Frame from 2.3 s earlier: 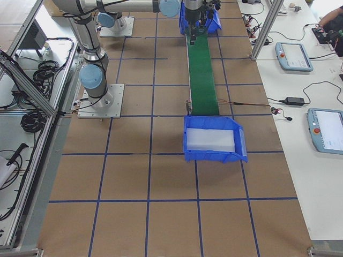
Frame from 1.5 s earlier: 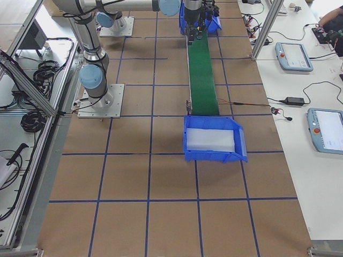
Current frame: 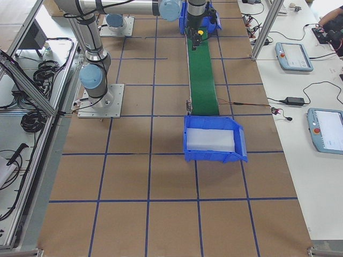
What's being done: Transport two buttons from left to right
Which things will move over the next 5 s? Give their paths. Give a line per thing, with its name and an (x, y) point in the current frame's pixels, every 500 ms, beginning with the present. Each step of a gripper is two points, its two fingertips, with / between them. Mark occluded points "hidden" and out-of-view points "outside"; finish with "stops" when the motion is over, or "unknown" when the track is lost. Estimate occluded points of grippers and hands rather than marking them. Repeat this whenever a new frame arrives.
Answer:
red push button: hidden hidden hidden hidden hidden hidden (202, 9) (202, 18) (201, 27) (200, 31) (200, 32)
left gripper: (194, 50)/(195, 42) (203, 59)/(195, 51) (211, 67)/(194, 61) (210, 74)/(193, 72) (210, 80)/(193, 82) (212, 84)/(195, 85) (213, 86)/(197, 88) (214, 88)/(197, 89) (215, 89)/(198, 91) (213, 89)/(196, 91) (212, 89)/(195, 91)
right gripper: outside outside outside outside (195, 15)/(196, 11) (199, 12)/(200, 8) (203, 12)/(202, 8) (202, 21)/(202, 17) (201, 31)/(202, 26) (200, 35)/(201, 30) (201, 29)/(202, 23)

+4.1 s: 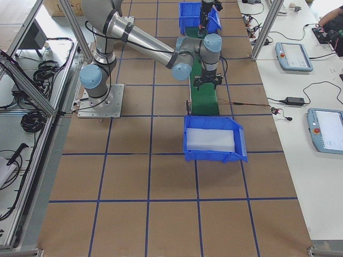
red push button: (201, 29) (200, 31) (200, 32) (200, 33) (200, 34) (200, 36) (200, 37) (201, 38) (201, 39) stops
right gripper: (201, 33)/(202, 29) (200, 35)/(201, 30) (202, 26)/(202, 21) (205, 15)/(204, 9) outside outside outside outside outside outside outside

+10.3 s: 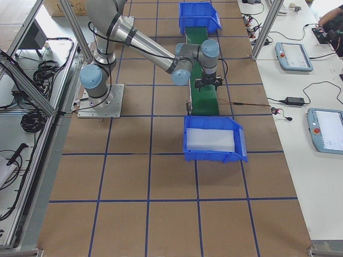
yellow push button: hidden hidden (206, 84) (206, 86) (206, 87) (206, 89) (206, 90) (207, 91) (207, 92) (210, 88) (212, 100)
left gripper: (216, 90)/(200, 92) (216, 90)/(199, 92) (215, 90)/(199, 92) (215, 90)/(199, 92) (215, 91)/(199, 93) (214, 91)/(198, 93) (214, 92)/(199, 93) (213, 92)/(200, 93) (212, 92)/(201, 93) (215, 90)/(205, 90) (216, 102)/(207, 103)

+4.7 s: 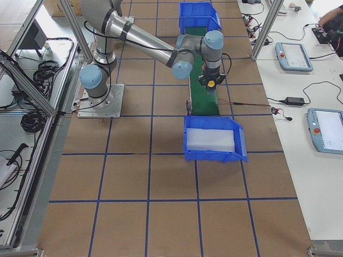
yellow push button: (211, 87) (212, 108) (213, 130) (214, 146) stops
red push button: (205, 70) (205, 72) (205, 73) (205, 75) (206, 76) (206, 78) (206, 80) (206, 82) (206, 83) (206, 85) (207, 86)
left gripper: (215, 89)/(206, 89) (217, 110)/(208, 111) (218, 131)/(209, 132) (220, 146)/(209, 147) (223, 143)/(207, 145) (224, 129)/(206, 130) (224, 107)/(207, 108) (224, 87)/(208, 88) (220, 88)/(204, 89) (217, 89)/(201, 89) (215, 89)/(200, 89)

